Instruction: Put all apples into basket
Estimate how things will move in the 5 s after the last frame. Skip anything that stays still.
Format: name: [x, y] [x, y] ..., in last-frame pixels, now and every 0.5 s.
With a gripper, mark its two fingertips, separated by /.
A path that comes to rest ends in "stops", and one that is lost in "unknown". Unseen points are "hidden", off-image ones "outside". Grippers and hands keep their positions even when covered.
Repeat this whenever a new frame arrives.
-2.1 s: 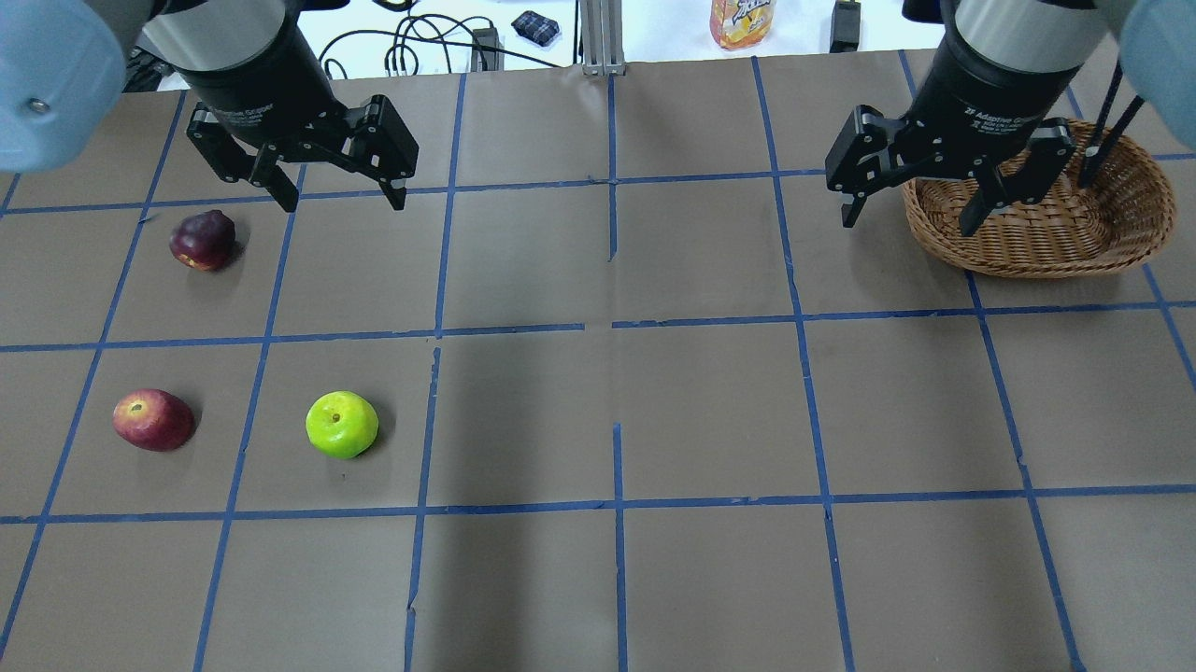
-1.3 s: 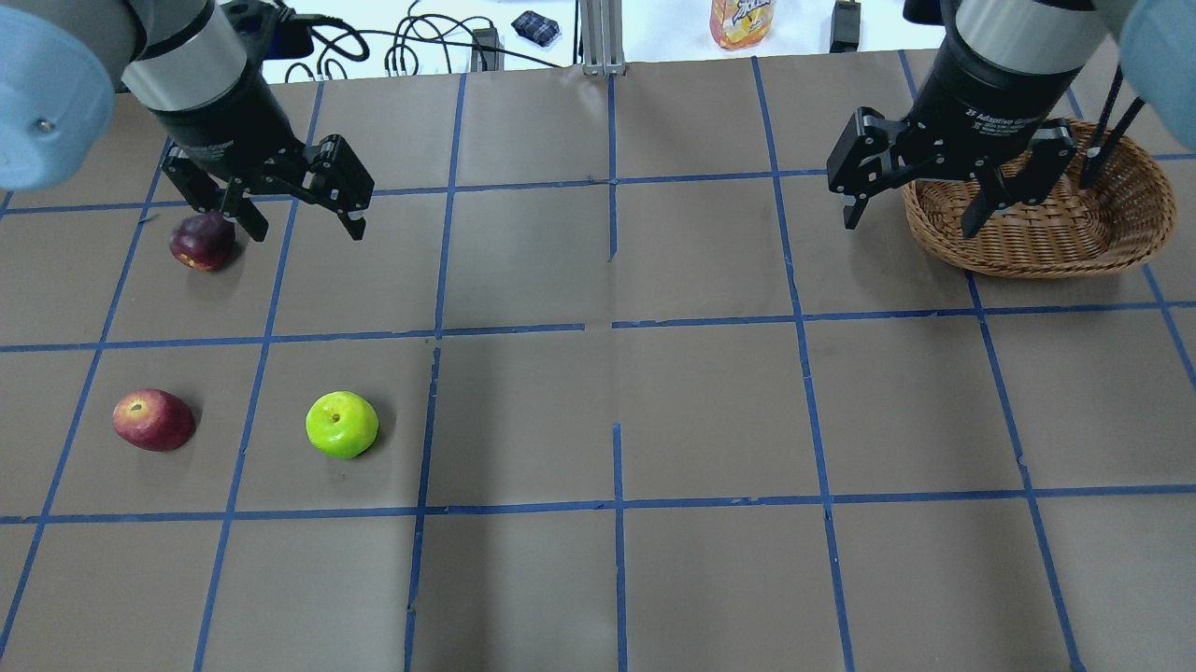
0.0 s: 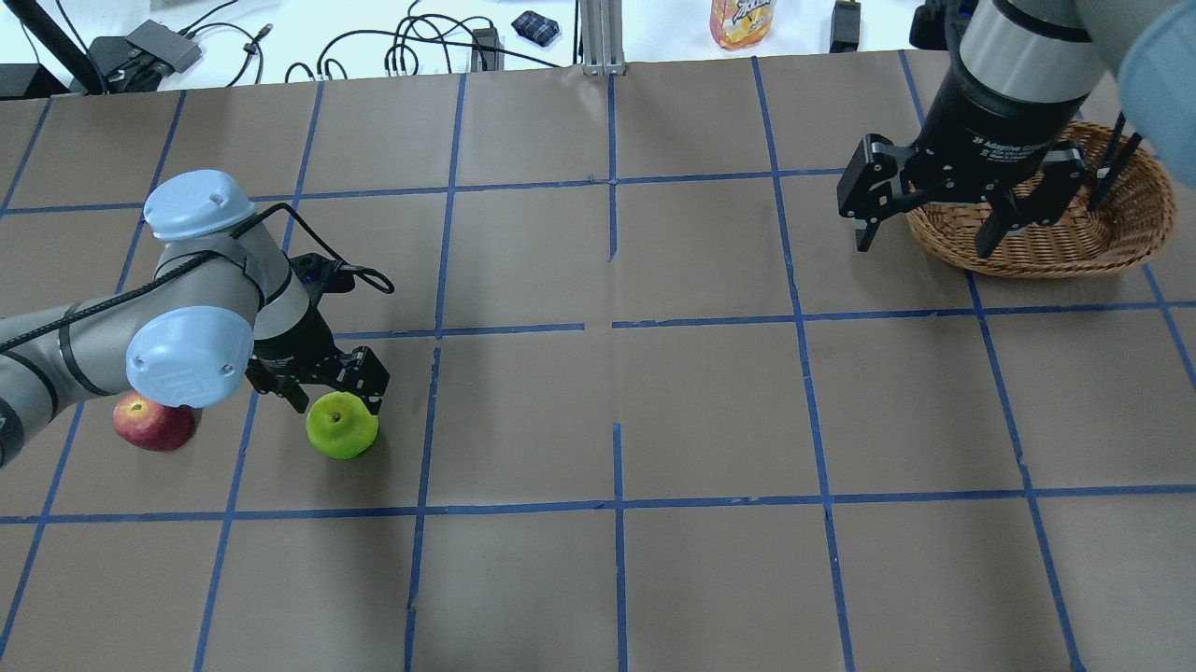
green apple: [342, 424] [340, 426] [349, 406] [423, 334] [534, 288] [609, 306] stops
robot's left gripper: [309, 407]/[375, 408] [309, 424]/[374, 427] [318, 418]/[378, 418] [384, 328]/[447, 316] [521, 292]/[581, 274] [582, 319]/[640, 302] [560, 303]/[626, 287] [434, 259]/[510, 247] [244, 293]/[320, 303] [119, 350]/[186, 366] [119, 386]/[180, 401]
robot's right gripper: [865, 243]/[974, 249] [862, 246]/[971, 252] [862, 248]/[971, 254] [863, 248]/[972, 254] [861, 252]/[969, 258] [860, 253]/[968, 260] [863, 257]/[970, 264] [811, 238]/[905, 251] [652, 244]/[728, 267] [584, 260]/[651, 283] [582, 279]/[643, 303]

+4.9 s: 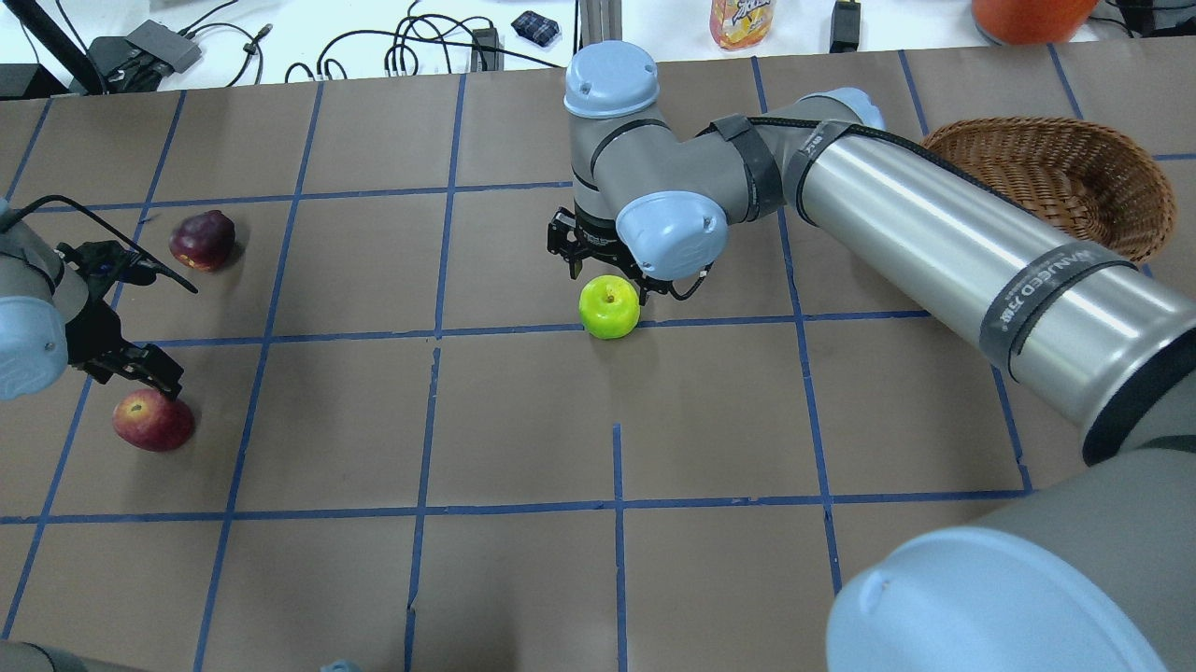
green apple: [609, 306] [609, 306] [605, 306] [632, 282] [790, 177] [1016, 157] [1131, 189] [1117, 196] [1103, 203] [1089, 211] [1076, 220]
red apple: [153, 420] [157, 422] [153, 422] [163, 366] [258, 289] [421, 264] [555, 299] [573, 307] [591, 316] [602, 321] [602, 321]
robot's left gripper: [112, 377]/[175, 392] [140, 418]/[197, 431] [136, 433]/[190, 446] [143, 380]/[195, 390] [238, 310]/[299, 306] [413, 284]/[473, 271] [532, 317]/[586, 304] [571, 344]/[624, 333] [575, 332]/[639, 317] [501, 262]/[572, 242] [301, 224]/[371, 207]
robot's right gripper: [582, 275]/[644, 299] [583, 289]/[642, 312] [582, 295]/[639, 317] [599, 275]/[654, 298] [760, 170]/[822, 196] [993, 152]/[1067, 167] [1089, 185]/[1163, 187] [1079, 200]/[1148, 201] [1073, 197]/[1145, 198] [1032, 176]/[1106, 174] [927, 160]/[1002, 155]

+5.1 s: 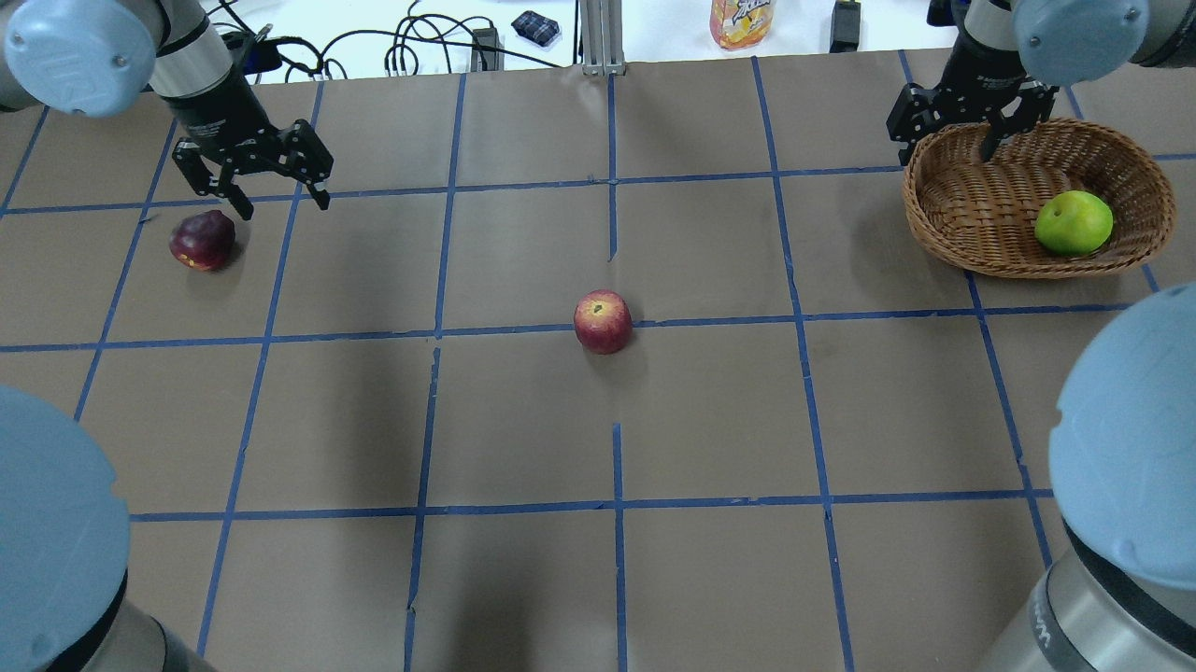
red apple: [602, 321] [602, 321] [602, 321] [602, 321] [601, 321] [600, 321] [632, 286] [748, 215] [908, 181] [990, 190] [1005, 207]
dark purple-red apple: [204, 239] [204, 239] [204, 239] [205, 239] [211, 236] [218, 233] [267, 229] [402, 234] [547, 281] [604, 321] [604, 324]
robot's left gripper: [254, 215]/[324, 206] [166, 216]/[227, 233] [171, 229]/[223, 251] [170, 228]/[221, 250] [183, 243]/[231, 265] [191, 244]/[233, 262] [236, 239]/[283, 251] [370, 242]/[424, 241] [549, 300]/[603, 293] [580, 344]/[636, 338] [566, 300]/[634, 288]
robot's right gripper: [902, 160]/[977, 157] [741, 179]/[813, 190] [612, 242]/[682, 258] [575, 297]/[641, 311] [572, 314]/[637, 327] [573, 324]/[634, 335] [582, 307]/[635, 317] [713, 210]/[770, 226] [887, 178]/[949, 189] [969, 201]/[1030, 208] [992, 218]/[1049, 223]

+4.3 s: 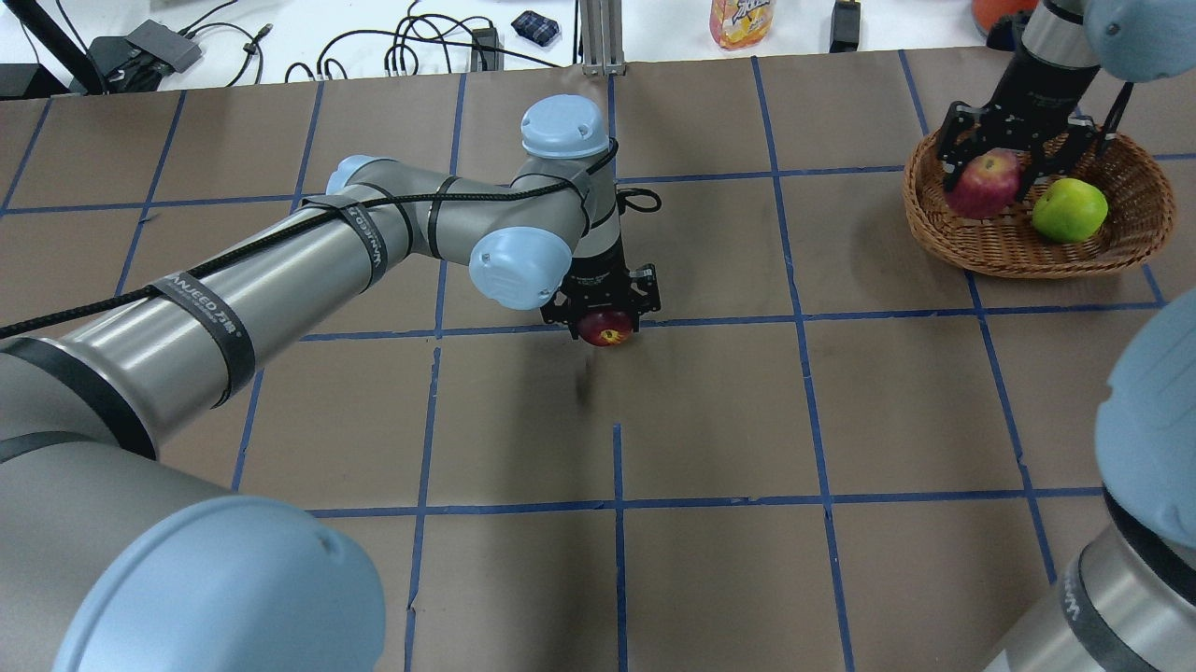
green apple: [1069, 209] [1071, 209] [1074, 209] [1087, 198] [1078, 178] [1070, 165] stops
red apple: [983, 183] [999, 200] [1014, 217] [1040, 214] [1052, 206] [1049, 207] [1039, 215] [1039, 215] [1039, 215] hidden [1039, 215]
robot's left gripper: [578, 335]/[633, 329] [577, 325]/[643, 315] [523, 271]/[600, 255] [397, 262]/[490, 246] [331, 259]/[423, 255] [305, 240]/[396, 239] stops
robot's right gripper: [953, 189]/[1015, 197] [980, 210]/[1039, 216] [993, 224]/[1049, 229] [1008, 222]/[1066, 224] [1026, 211]/[1084, 208] [1020, 213]/[1078, 210] [1026, 213]/[1100, 210] [921, 182]/[996, 189] [726, 202]/[799, 211] [622, 252]/[688, 262] [580, 285]/[645, 296]

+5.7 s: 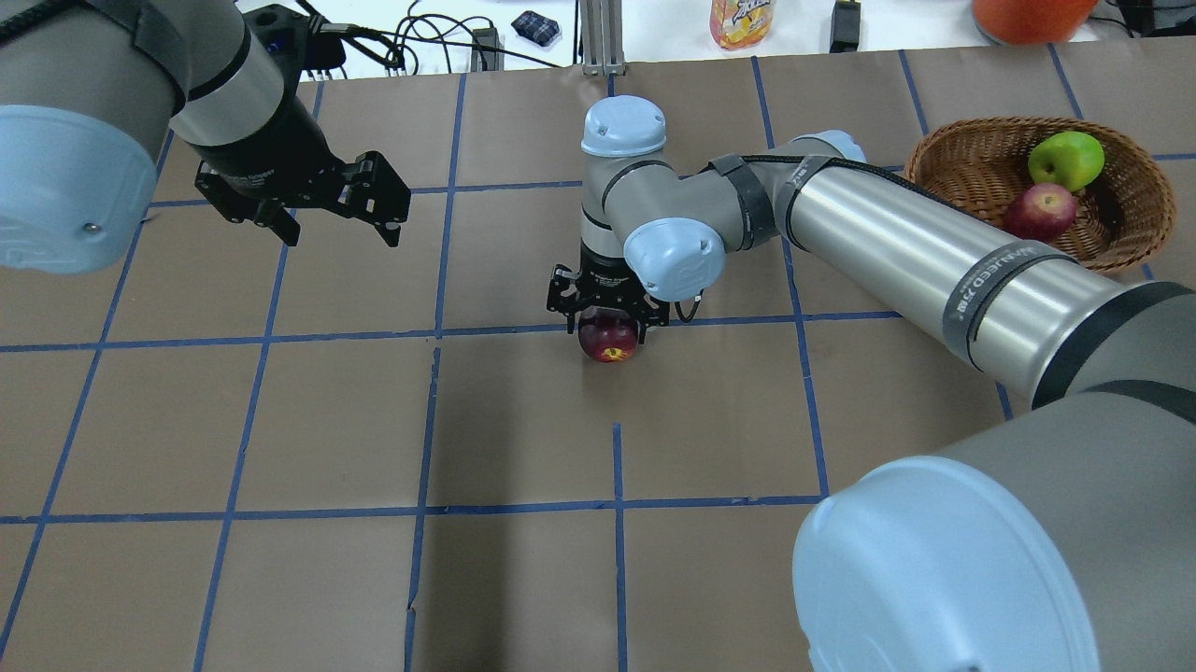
dark purple-red apple: [607, 330] [601, 314] [680, 226] [866, 168] [977, 177] [975, 188] [972, 200] [970, 209] stops
robot's right gripper: [576, 329]/[640, 339] [574, 319]/[628, 329] [651, 226]/[708, 244] [845, 162]/[907, 176] [941, 176]/[1006, 181] [951, 197]/[1013, 199] [945, 206]/[1004, 208] [945, 206]/[1015, 208] [978, 171]/[1065, 173] [933, 218]/[1035, 221] [870, 248]/[972, 244]

